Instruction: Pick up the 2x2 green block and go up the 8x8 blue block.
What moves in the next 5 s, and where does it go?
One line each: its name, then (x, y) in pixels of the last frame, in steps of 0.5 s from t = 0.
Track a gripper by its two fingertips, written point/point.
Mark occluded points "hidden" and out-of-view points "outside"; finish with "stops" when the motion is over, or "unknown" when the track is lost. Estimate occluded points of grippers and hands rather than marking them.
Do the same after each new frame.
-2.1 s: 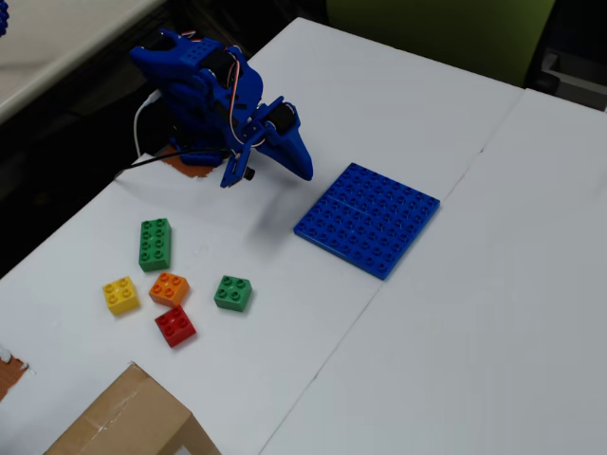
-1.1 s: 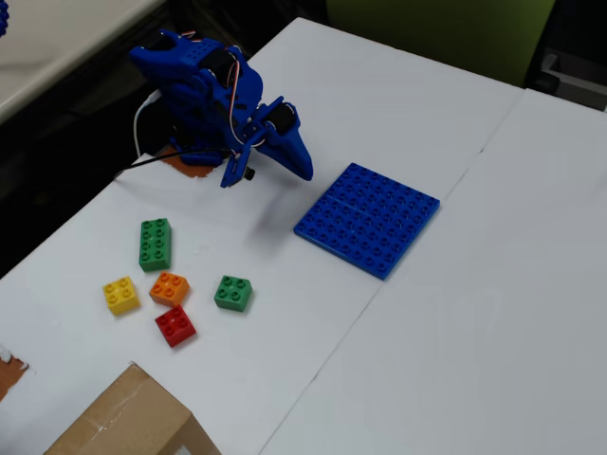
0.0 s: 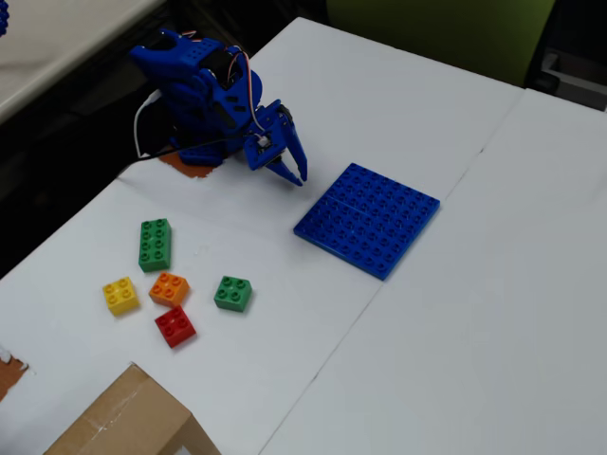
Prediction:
green 2x2 block: (233, 293) (233, 293) (233, 293) (233, 293) (233, 293) (233, 293) (232, 292) (230, 290) (238, 275) (283, 205) (328, 135)
blue robot gripper: (302, 185)/(305, 180) (284, 175)/(288, 170) (252, 175)/(261, 161) (230, 208)/(241, 185) (222, 260)/(231, 228) (213, 312)/(221, 272) (218, 310)/(226, 274) (222, 308)/(230, 277) (234, 292)/(244, 265) (277, 223)/(292, 196) (320, 153)/(341, 127)

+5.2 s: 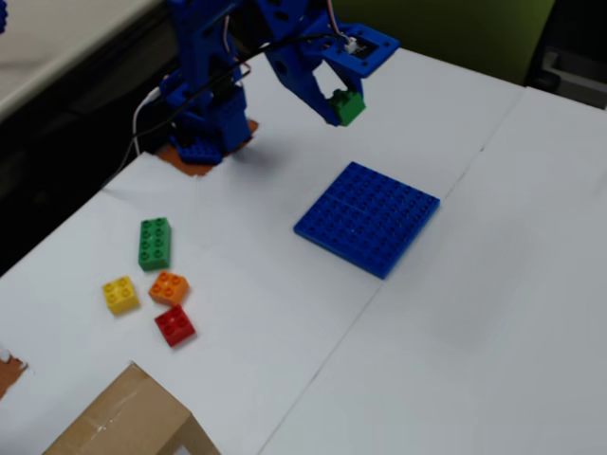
green 2x2 block: (346, 107) (373, 130) (373, 138) stops
blue robot gripper: (337, 125)/(360, 100) (367, 147)/(385, 121) (370, 155)/(386, 128) stops

